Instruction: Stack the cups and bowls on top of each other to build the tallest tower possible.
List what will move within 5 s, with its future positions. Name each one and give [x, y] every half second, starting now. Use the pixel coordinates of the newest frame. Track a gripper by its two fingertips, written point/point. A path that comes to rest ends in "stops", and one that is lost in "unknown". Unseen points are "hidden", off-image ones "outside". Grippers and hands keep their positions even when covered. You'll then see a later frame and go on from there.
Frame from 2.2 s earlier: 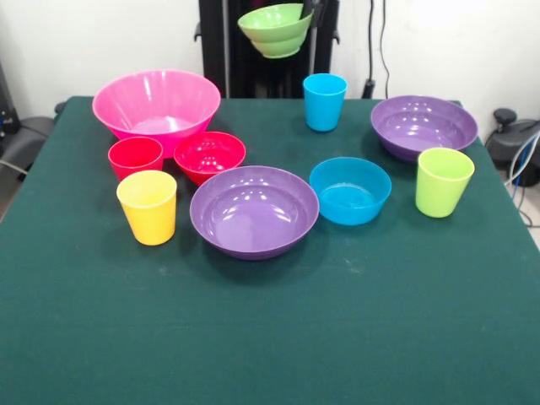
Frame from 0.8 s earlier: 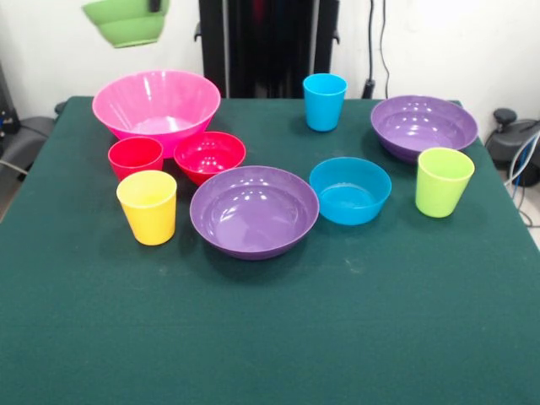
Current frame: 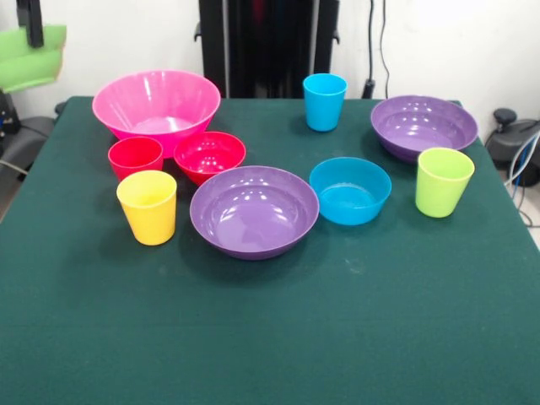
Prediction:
light green bowl: [24, 57] [54, 115] [89, 142] [113, 147] [121, 133] [105, 131] [86, 147] [84, 161] [93, 162] [96, 161] [100, 160]
gripper: [33, 41]/[33, 41] [71, 106]/[71, 106] [110, 139]/[110, 139] [134, 147]/[134, 147] [150, 136]/[150, 136] [144, 135]/[144, 135] [127, 151]/[127, 151] [125, 170]/[125, 170] [133, 172]/[133, 172] [136, 171]/[136, 171] [138, 170]/[138, 170]

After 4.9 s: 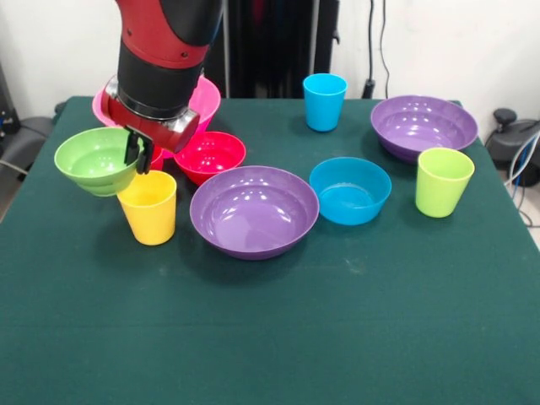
light green bowl: [99, 160] [105, 159] [116, 159] [117, 163] [106, 165] [106, 165] [111, 164] [113, 163] [116, 162] [120, 161] [124, 162]
gripper: [138, 170]/[138, 170] [142, 169]/[142, 169] [154, 169]/[154, 169] [152, 168]/[152, 168] [163, 175]/[136, 158] [164, 175]/[137, 158] [153, 171]/[143, 164] [149, 167]/[149, 167] [153, 170]/[153, 170] [158, 175]/[158, 175] [162, 176]/[162, 176]

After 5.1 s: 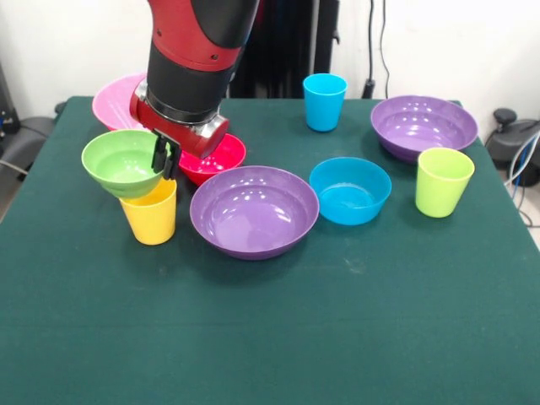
light green bowl: [125, 163] [127, 164] [130, 166] [136, 170] [140, 172] stops
gripper: [164, 176]/[164, 176] [166, 176]/[166, 176] [167, 176]/[167, 176] [172, 177]/[172, 177] [181, 181]/[170, 173] [187, 184]/[160, 167] [181, 181]/[155, 163] [176, 178]/[149, 160] [160, 152]/[160, 152] [128, 133]/[128, 133] [131, 133]/[131, 133]

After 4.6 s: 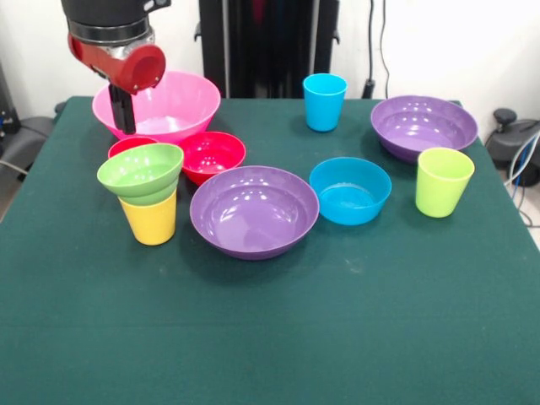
gripper: [125, 131]/[125, 131] [135, 135]/[135, 135] [169, 151]/[169, 151] [192, 158]/[192, 158] [188, 156]/[188, 156] [173, 146]/[173, 146] [147, 123]/[147, 123] [142, 121]/[142, 121] [158, 139]/[158, 139] [164, 145]/[164, 145] [156, 156]/[156, 156]

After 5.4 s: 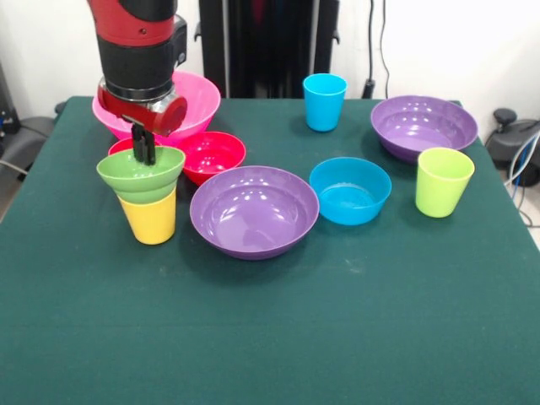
light green bowl: [141, 173] [137, 168] [116, 183] [112, 192] [118, 201] [154, 204] [179, 200] [176, 188] [172, 175] [172, 170] [172, 170]
yellow cup: [148, 207] [146, 204] [135, 213] [135, 219] [140, 224] [152, 227] [158, 228] [152, 221] [138, 207] [132, 202] [132, 202]
gripper: [146, 162]/[146, 162] [142, 180]/[142, 180] [129, 191]/[129, 191] [131, 198]/[131, 198] [140, 206]/[140, 206] [159, 215]/[159, 215] [167, 209]/[167, 209] [186, 181]/[186, 181] [163, 164]/[163, 164] [84, 157]/[84, 157] [1, 173]/[1, 173]

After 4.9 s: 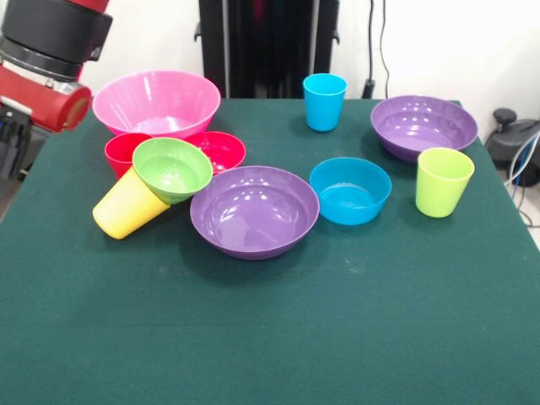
gripper: [8, 174]/[8, 174] outside [19, 96]/[19, 96] [111, 133]/[111, 133] [211, 169]/[211, 169] [261, 170]/[261, 170] [191, 180]/[191, 180] [128, 185]/[128, 185] [108, 185]/[108, 185] [97, 180]/[97, 180] [95, 159]/[95, 159]

